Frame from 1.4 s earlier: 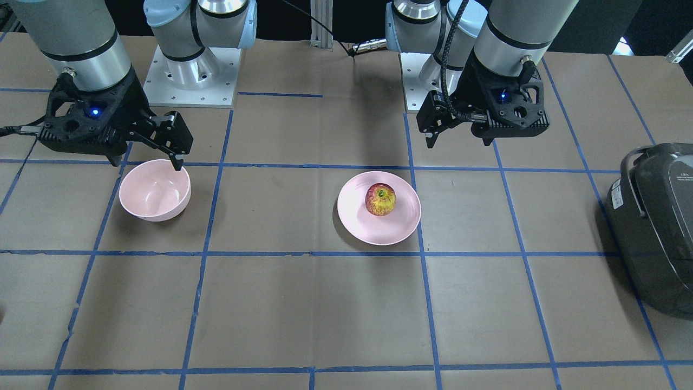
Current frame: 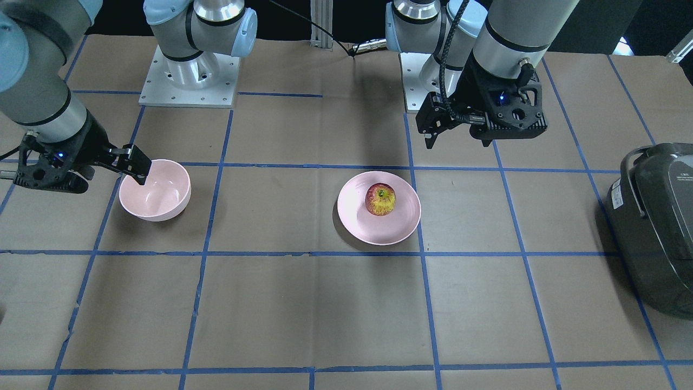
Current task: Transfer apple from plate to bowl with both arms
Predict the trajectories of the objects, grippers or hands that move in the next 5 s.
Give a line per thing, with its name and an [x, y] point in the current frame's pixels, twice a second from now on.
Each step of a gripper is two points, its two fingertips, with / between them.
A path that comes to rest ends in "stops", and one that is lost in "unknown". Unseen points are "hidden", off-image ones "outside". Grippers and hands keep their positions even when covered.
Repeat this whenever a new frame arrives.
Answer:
red-yellow apple: [380, 199] [380, 199] [380, 199] [380, 199] [380, 199] [380, 199] [381, 199] [382, 198] [359, 187] [335, 176] [273, 184]
pink bowl: [155, 191] [155, 191] [155, 191] [159, 191] [183, 193] [207, 195] [230, 198] [253, 201] stops
robot's left gripper: [482, 143]/[430, 146] [481, 144]/[429, 146] [455, 149]/[407, 152] [414, 166]/[373, 170] [396, 185]/[359, 188] [397, 193]/[361, 197] [395, 202]/[362, 204] [397, 201]/[368, 202] [393, 181]/[361, 184] [351, 172]/[319, 178] [287, 182]/[254, 186]
robot's right gripper: [143, 180]/[95, 175] [138, 191]/[95, 188] [142, 191]/[106, 189] [138, 189]/[119, 188] [133, 189]/[132, 189] [164, 195]/[162, 195] [217, 195]/[215, 195] [227, 196]/[224, 196] [227, 207]/[199, 205] [179, 202]/[128, 196] [147, 176]/[89, 167]

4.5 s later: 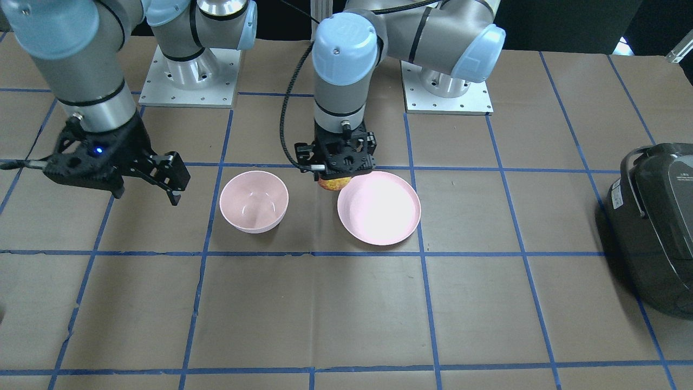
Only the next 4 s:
red-yellow apple: [335, 175] [272, 185] [255, 195] [250, 200] [250, 205] stops
robot's left gripper: [350, 173]/[318, 178] [286, 182]/[253, 186] [265, 193]/[234, 196] [269, 195]/[229, 198] [296, 174]/[252, 177] [402, 139]/[353, 142] [460, 132]/[411, 134] stops
robot's right gripper: [178, 202]/[127, 195] [147, 176]/[89, 167] [125, 175]/[63, 163] [106, 175]/[43, 162] [127, 177]/[69, 167] [182, 181]/[134, 179] [191, 183]/[145, 182] [167, 167]/[114, 164] [171, 158]/[116, 153]

